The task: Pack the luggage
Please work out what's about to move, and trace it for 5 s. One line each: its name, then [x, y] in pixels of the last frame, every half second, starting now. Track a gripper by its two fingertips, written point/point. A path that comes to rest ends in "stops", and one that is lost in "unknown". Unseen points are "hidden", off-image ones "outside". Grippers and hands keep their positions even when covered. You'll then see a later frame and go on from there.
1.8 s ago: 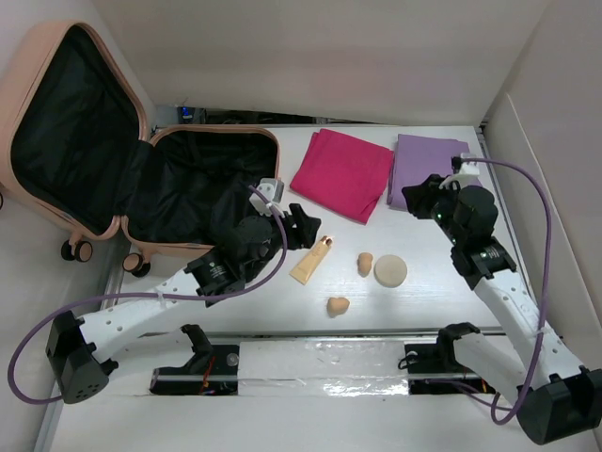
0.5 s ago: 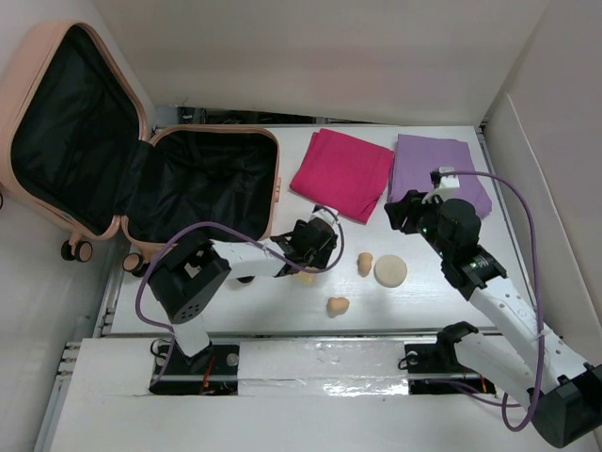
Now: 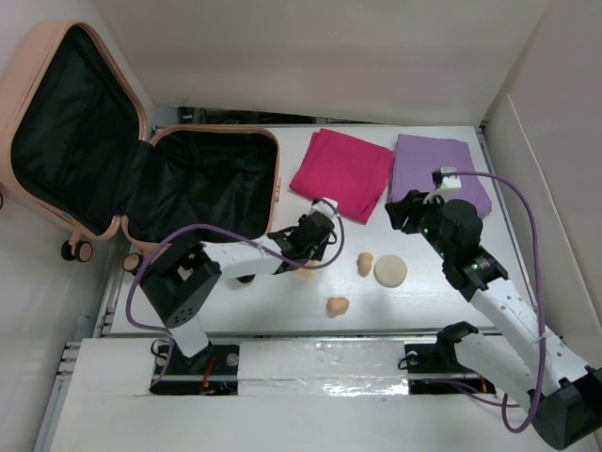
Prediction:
beige cosmetic tube: [311, 254] [226, 181] [208, 199] stops
tan makeup sponge: [365, 264] [365, 264] [365, 264] [365, 264] [312, 205] [260, 171] [254, 186] stops
tan makeup sponge: [338, 305] [338, 305] [338, 305] [338, 305] [338, 305] [338, 305] [338, 304] [337, 299] [306, 240] [209, 191] [218, 197]
robot's left gripper: [309, 241]/[319, 244] [215, 162]/[233, 154] [252, 183]/[272, 176] [308, 237]/[325, 242] [296, 255]/[314, 265] [287, 259]/[309, 270] [316, 274]/[343, 292] [325, 294]/[347, 313] [332, 279]/[341, 286] [201, 204]/[233, 183] [251, 211]/[284, 201]
robot's right gripper: [387, 203]/[399, 202] [376, 209]/[392, 206] [358, 235]/[369, 232] [359, 262]/[374, 261] [325, 225]/[332, 225] [242, 166]/[261, 164] [350, 189]/[357, 189] [375, 204]/[391, 206] [373, 208]/[388, 208] [362, 217]/[382, 218] [383, 243]/[407, 251]

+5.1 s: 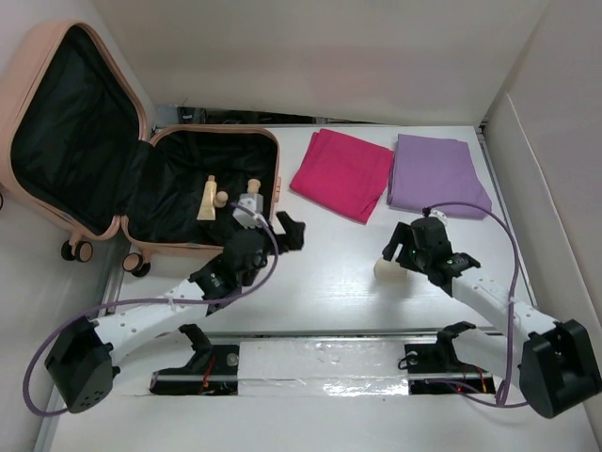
round cream powder puff: [390, 270] [391, 269] [389, 268] [372, 257] [300, 216] [263, 225] hidden hidden [245, 230] hidden [245, 230]
robot's left gripper: [269, 224]/[302, 221] [286, 241]/[316, 249] [284, 243]/[312, 253] [282, 242]/[308, 250] [268, 232]/[277, 233] [285, 218]/[289, 217] [319, 198]/[344, 190] [324, 204]/[345, 190] [320, 207]/[336, 192] [325, 196]/[331, 190] [314, 185]/[316, 183]
robot's right gripper: [385, 250]/[407, 258] [393, 260]/[410, 268] [400, 264]/[415, 272] [398, 263]/[398, 263] [293, 186]/[293, 186] [316, 176]/[320, 177] [393, 180]/[408, 185] stops

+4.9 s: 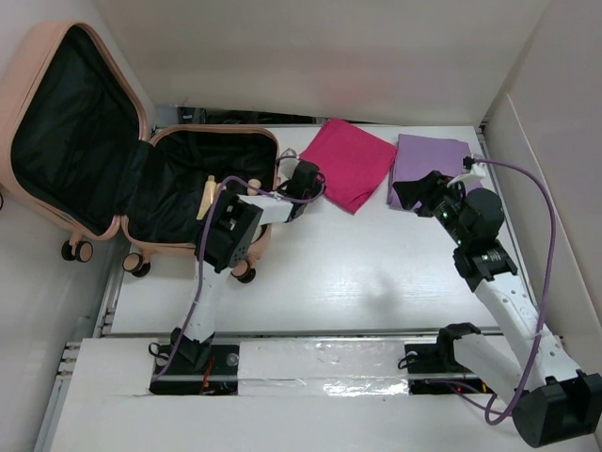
folded magenta cloth: [345, 164] [303, 168] [261, 171] [232, 183] [210, 196] stops
folded purple cloth: [436, 176] [436, 176] [436, 176] [436, 176] [436, 176] [436, 176] [436, 176] [433, 175] [406, 189] [393, 204] [390, 211]
robot's left gripper: [319, 185]/[321, 183] [309, 156]/[312, 155] [217, 155]/[221, 154] [160, 177]/[166, 174] [164, 157]/[177, 149] [295, 211]/[298, 212] [279, 233]/[286, 239] [279, 238]/[285, 244] [281, 234]/[286, 237] [306, 226]/[308, 226] [326, 214]/[344, 213]
robot's right gripper: [396, 182]/[411, 184] [396, 181]/[412, 184] [396, 181]/[412, 184] [396, 182]/[411, 184] [412, 184]/[412, 184] [452, 200]/[470, 219] [471, 204]/[480, 220] [472, 210]/[472, 210] [403, 220]/[403, 220] [361, 216]/[376, 224] [412, 195]/[416, 197]

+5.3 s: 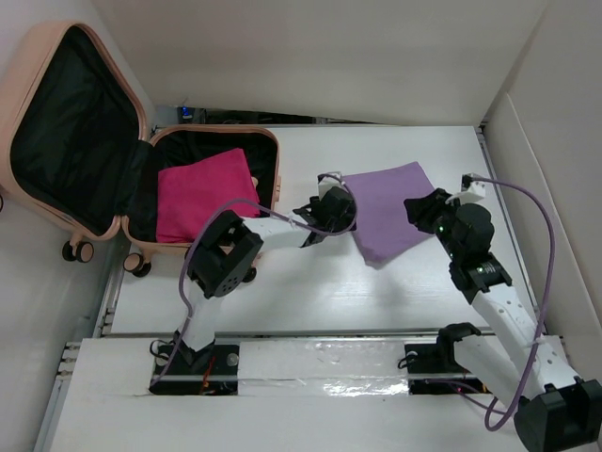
pink hard-shell suitcase: [132, 157] [132, 157] [132, 157] [132, 157] [132, 157] [132, 157] [132, 156] [132, 155] [133, 153] [133, 154] [144, 155]
folded purple cloth: [390, 211] [390, 211] [374, 200] [281, 163] [211, 185] [203, 188] stops
robot's left gripper: [331, 221]/[352, 220] [345, 210]/[362, 208] [353, 200]/[356, 200] [246, 128]/[250, 127] [161, 191]/[169, 187] [117, 176]/[120, 173] [54, 240]/[67, 214] [54, 222]/[61, 211] [70, 195]/[80, 181] [53, 209]/[66, 186] [52, 201]/[55, 197]
robot's right gripper: [407, 199]/[415, 201] [407, 201]/[414, 202] [401, 205]/[409, 206] [403, 203]/[411, 204] [402, 203]/[410, 204] [399, 208]/[399, 208] [391, 213]/[391, 213] [381, 216]/[381, 216] [372, 217]/[373, 217] stops

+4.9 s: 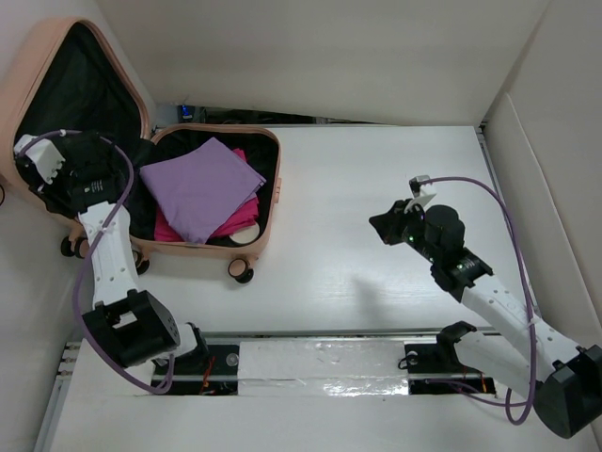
pink hard-shell suitcase: [133, 154] [177, 155] [199, 168] [205, 179] [205, 179] [222, 182] [265, 188] [284, 190] [299, 191] [318, 190] [321, 190]
round cream powder puff: [244, 230] [252, 224] [257, 218] hidden hidden hidden hidden hidden hidden hidden hidden
folded magenta cloth: [207, 197] [213, 193] [217, 188] hidden hidden hidden hidden hidden hidden hidden hidden
folded purple cloth: [201, 188] [209, 186] [214, 180] hidden hidden hidden hidden hidden hidden hidden hidden
robot's left gripper: [50, 208]/[57, 196] [135, 189]/[139, 186] [205, 215]/[233, 214] [200, 160]/[221, 155] [109, 136]/[125, 121] [124, 160]/[137, 148] [182, 171]/[190, 158] [213, 200]/[222, 188] [239, 219]/[251, 210] [234, 165]/[255, 150] [211, 123]/[227, 107]
robot's right gripper: [370, 217]/[371, 217] [365, 221]/[365, 221] [355, 228]/[363, 227] [358, 222]/[358, 222] [351, 223]/[352, 223] [354, 217]/[356, 217] [358, 214]/[374, 212] [368, 202]/[384, 203] [363, 156]/[394, 159] [396, 225]/[396, 225] [395, 215]/[402, 217]

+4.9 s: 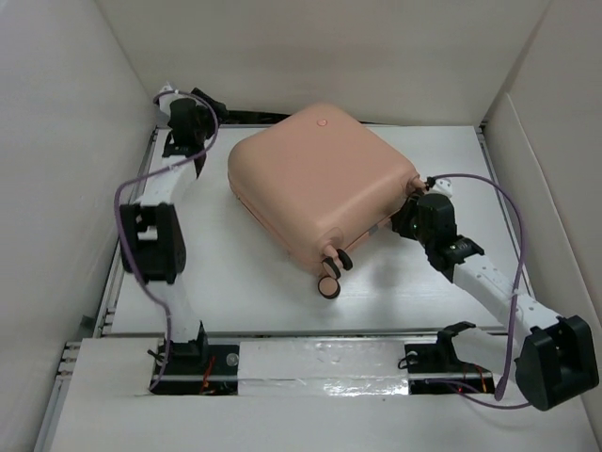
pink hard-shell suitcase: [321, 190] [320, 189] [320, 197] [327, 200] [331, 202] [333, 201] [337, 195] [341, 191] [344, 193] [350, 194] [356, 195]
robot's left gripper: [208, 123]/[224, 105] [233, 154]/[248, 140] [228, 226]/[243, 210] [244, 241]/[261, 232] [255, 263]/[267, 257] [271, 271]/[283, 266] [283, 261]/[290, 257] [284, 255]/[291, 251] [285, 255]/[291, 251] [283, 250]/[289, 246] [266, 233]/[281, 226]
robot's right gripper: [395, 216]/[402, 218] [392, 207]/[400, 210] [391, 170]/[407, 173] [353, 120]/[378, 121] [391, 230]/[391, 230] [365, 274]/[373, 270] [347, 273]/[356, 268] [353, 266]/[353, 266] [336, 287]/[336, 287] [316, 285]/[316, 285] [326, 289]/[326, 289]

